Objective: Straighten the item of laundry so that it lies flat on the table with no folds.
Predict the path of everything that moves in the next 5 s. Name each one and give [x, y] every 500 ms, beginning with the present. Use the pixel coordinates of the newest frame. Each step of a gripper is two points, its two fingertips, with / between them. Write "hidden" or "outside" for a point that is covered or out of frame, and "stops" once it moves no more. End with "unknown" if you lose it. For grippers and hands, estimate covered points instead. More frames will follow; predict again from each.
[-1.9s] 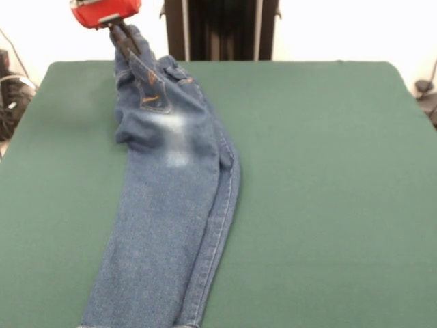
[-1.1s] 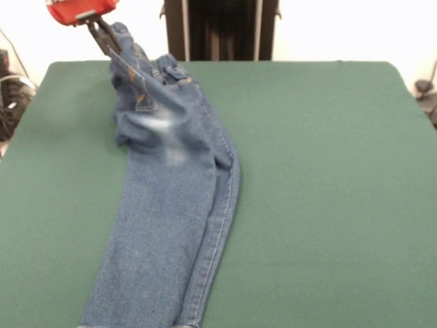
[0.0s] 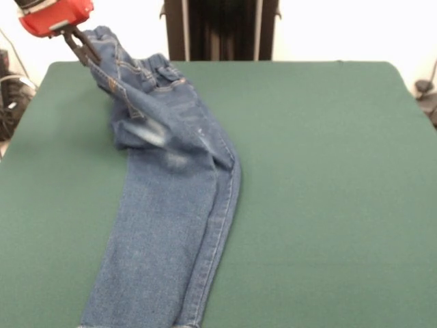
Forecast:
blue denim jeans: [161, 189] [158, 188] [153, 185] [139, 182] [137, 182] [137, 183] [136, 183] [135, 184] [134, 185] stops
gripper: [98, 63]/[98, 63] [87, 68]/[87, 68] [60, 61]/[60, 61] [23, 50]/[23, 50] [20, 52]/[20, 52] [29, 77]/[29, 77] [25, 82]/[25, 82] [17, 87]/[17, 87] [17, 92]/[17, 92] [27, 88]/[7, 98] [22, 86]/outside

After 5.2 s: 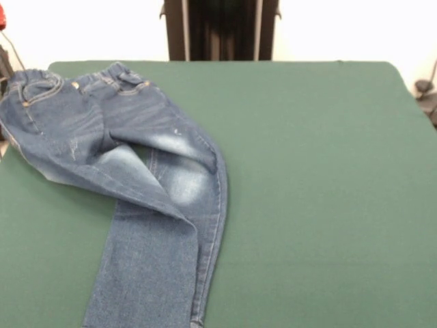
gripper: [11, 81]/outside outside outside [32, 22]/outside [64, 33]/[29, 29] [65, 39]/[31, 36] [100, 50]/[70, 50] [126, 56]/[99, 58] [136, 59]/[111, 61] [150, 68]/[128, 72] [158, 70]/[138, 75]

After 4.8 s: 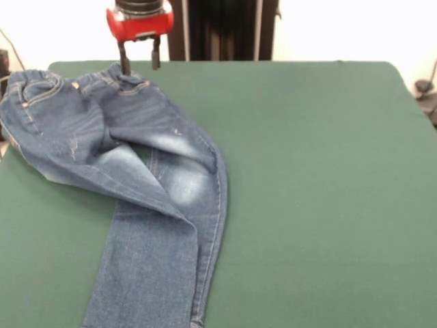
gripper: [156, 70]/[135, 75] [159, 71]/[139, 76] [172, 78]/[155, 84] [182, 84]/[166, 90] [158, 83]/[139, 86] [127, 76]/[105, 77] [132, 77]/[110, 78] [136, 80]/[115, 81] [145, 77]/[124, 80] [147, 76]/[126, 79] [164, 84]/[144, 88]

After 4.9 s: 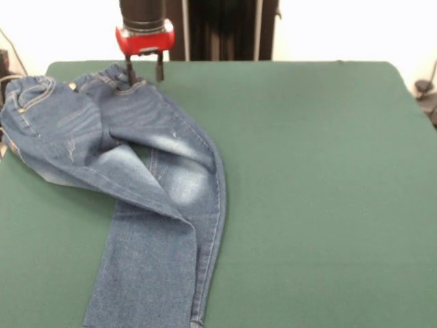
blue denim jeans: [130, 187] [131, 187] [133, 187] [133, 187] [133, 187] [133, 187] [134, 186] [135, 186] [135, 185] [137, 185] [141, 184]
gripper: [161, 83]/[142, 86] [167, 88]/[148, 91] [164, 90]/[158, 90] [161, 90]/[161, 90] [161, 90]/[161, 90] [161, 89]/[161, 89] [161, 87]/[161, 87] [154, 86]/[154, 86] [152, 86]/[152, 86] [166, 86]/[166, 86] [180, 88]/[180, 88]

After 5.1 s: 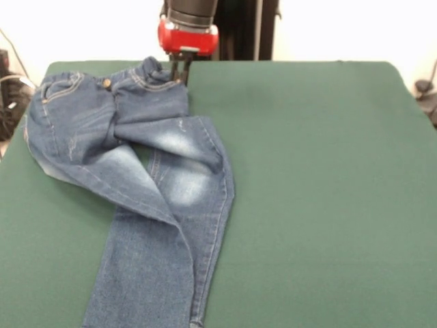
blue denim jeans: [142, 184] [145, 183] [151, 182] [157, 180] [163, 179] [165, 179] [166, 179] [170, 177] [174, 176] stops
gripper: [180, 88]/[180, 88] [189, 87]/[189, 87] [204, 82]/[204, 82] [219, 73]/[219, 73] [230, 68]/[230, 68] [233, 76]/[233, 76] [237, 80]/[237, 80] [245, 77]/[245, 77] [260, 70]/[260, 70] [262, 69]/[262, 69] [254, 81]/[254, 81]

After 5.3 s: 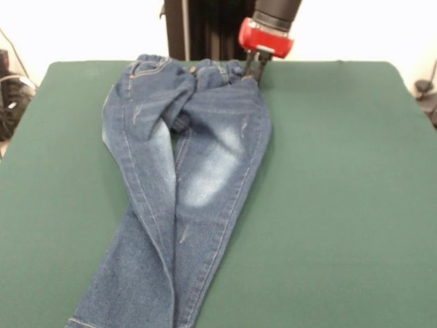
gripper: [250, 85]/[250, 85] [257, 87]/[238, 82] [255, 84]/[236, 79] [259, 65]/[239, 60] [247, 56]/[226, 50] [231, 58]/[209, 54] [222, 56]/[201, 54] [211, 58]/[189, 56] [187, 68]/[165, 65] [156, 80]/[132, 76] [145, 90]/[119, 87]

